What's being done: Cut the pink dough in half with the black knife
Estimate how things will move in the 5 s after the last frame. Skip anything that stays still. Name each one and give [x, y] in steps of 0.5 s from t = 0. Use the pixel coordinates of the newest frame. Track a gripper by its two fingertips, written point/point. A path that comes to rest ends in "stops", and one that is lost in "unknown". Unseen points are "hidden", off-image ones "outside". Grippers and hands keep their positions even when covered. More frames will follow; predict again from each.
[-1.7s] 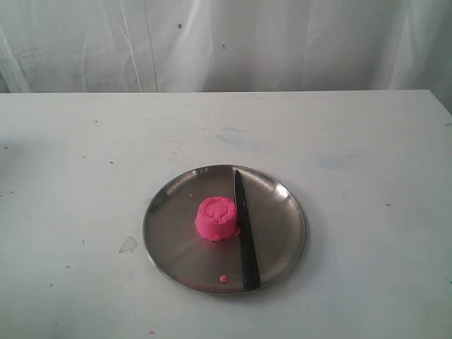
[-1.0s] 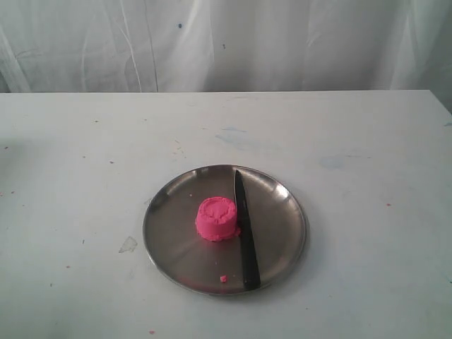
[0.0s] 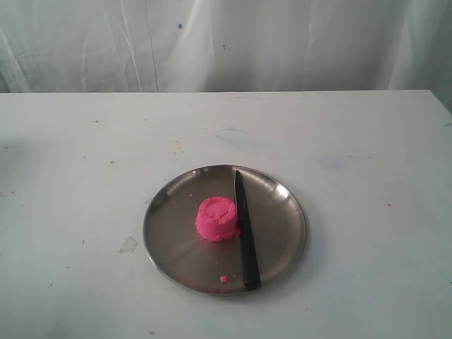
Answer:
black knife: [246, 232] [246, 232] [246, 232] [246, 232] [246, 232] [241, 234] [237, 235] [237, 235] [239, 235] [239, 235] [249, 232]
robot's right gripper: outside [343, 165]/[346, 163] [272, 179]/[292, 180] [241, 237]/[263, 238] [236, 253]/[258, 251] [229, 257]/[252, 255] [216, 263]/[240, 265] [215, 259]/[241, 267] [219, 267]/[242, 270] [237, 268]/[248, 269] [248, 258]/[259, 257]

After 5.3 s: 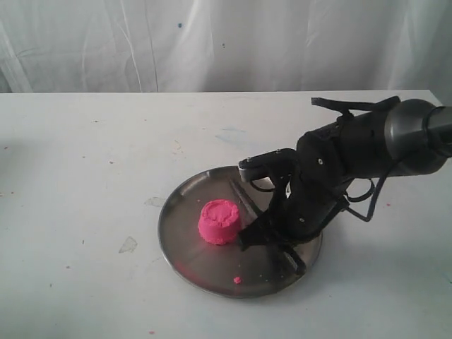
black knife: [268, 226] [273, 189] [261, 200] [260, 210] [258, 215] [255, 221] [252, 216] [250, 212] [250, 213] [251, 217] [251, 221]
robot's left gripper: outside outside outside outside outside outside [84, 252]/[87, 253] [99, 273]/[98, 277] [140, 122]/[142, 120] [138, 139]/[138, 137] [176, 160]/[176, 158]
robot's right gripper: [271, 250]/[281, 245] [294, 216]/[305, 209] [272, 233]/[282, 226] [274, 248]/[285, 241] [271, 245]/[282, 237] [270, 253]/[280, 245] [266, 245]/[276, 237] [265, 243]/[274, 235] [265, 243]/[275, 235] [265, 255]/[274, 247] [257, 254]/[266, 246]

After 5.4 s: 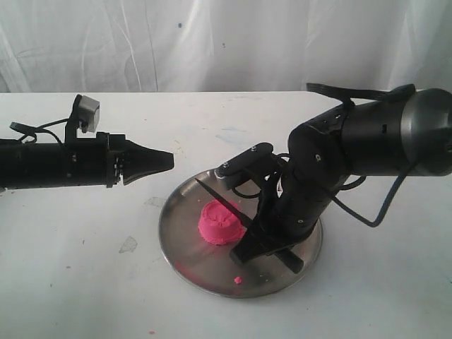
black knife: [251, 225] [250, 227] [248, 230] [247, 232] [247, 232] [247, 232] [247, 232] [247, 232] [247, 232] [248, 234] [250, 236]
robot's left gripper: [176, 164]/[176, 163] [176, 164]/[176, 163] [188, 173]/[189, 171] [186, 174]/[187, 173] [192, 173]/[193, 172] [203, 186]/[204, 185] [204, 186]/[205, 185] [202, 182]/[204, 181] [199, 189]/[200, 189] [200, 183]/[201, 182] [204, 193]/[206, 193]
robot's right gripper: [263, 251]/[272, 243] [266, 256]/[275, 248] [258, 257]/[267, 250] [258, 259]/[268, 252] stops

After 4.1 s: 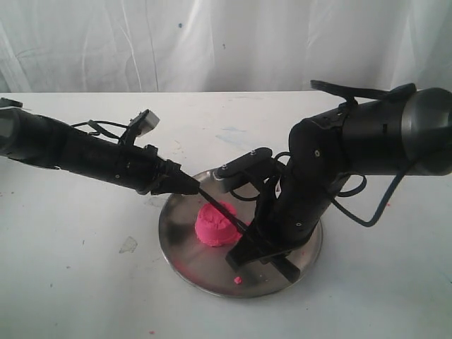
black knife: [247, 232] [249, 234] [250, 236] [251, 237] [251, 237] [251, 237] [249, 238] [249, 238] [248, 238] [248, 242] [247, 243]
robot's left gripper: [198, 189]/[199, 189] [198, 188]/[200, 188] [204, 192]/[206, 192] [207, 182]/[208, 182] [213, 193]/[215, 193] [214, 196]/[215, 196] [210, 195]/[211, 195] [204, 191]/[205, 192] [205, 199]/[206, 199] [203, 191]/[205, 191] [202, 196]/[204, 196]
robot's right gripper: [258, 259]/[268, 252] [258, 259]/[268, 252] [261, 262]/[270, 255] [263, 265]/[272, 258] [263, 265]/[272, 258] [263, 265]/[272, 257] [262, 264]/[271, 256] [261, 264]/[271, 256] [261, 264]/[270, 256] [262, 272]/[271, 264] [261, 274]/[270, 266]

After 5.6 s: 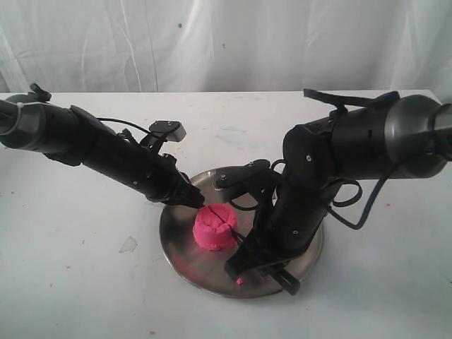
black knife: [246, 244] [246, 245] [246, 245] [246, 246] [247, 246] [248, 245] [249, 245] [250, 246] [254, 252] [258, 254] [257, 248]
robot's left gripper: [202, 204]/[203, 205] [201, 195]/[203, 195] [200, 206]/[202, 206] [201, 188]/[202, 188] [200, 192]/[201, 193] [203, 199]/[204, 199] [204, 201]/[206, 201] [191, 166]/[193, 167] stops
robot's right gripper: [260, 273]/[269, 265] [260, 277]/[269, 270] [258, 268]/[267, 261] [259, 275]/[268, 268] [259, 275]/[268, 268] [259, 275]/[268, 267] [260, 271]/[269, 264] [262, 274]/[271, 266] [266, 281]/[275, 273] [271, 288]/[280, 280] [270, 274]/[279, 266]

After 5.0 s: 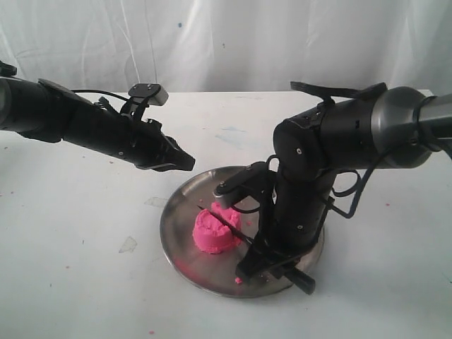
black knife: [257, 248] [279, 265] [292, 275] [297, 278] [280, 265] [265, 252] [268, 253] [284, 261] [289, 265] [290, 267] [278, 254]
robot's right gripper: [270, 274]/[279, 266] [299, 298]/[307, 289] [312, 310]/[321, 300] [320, 316]/[328, 306] [301, 300]/[310, 290] [282, 280]/[290, 271] [285, 286]/[293, 278] [307, 296]/[314, 286] [317, 304]/[325, 294] [320, 308]/[328, 297] [298, 281]/[305, 272]

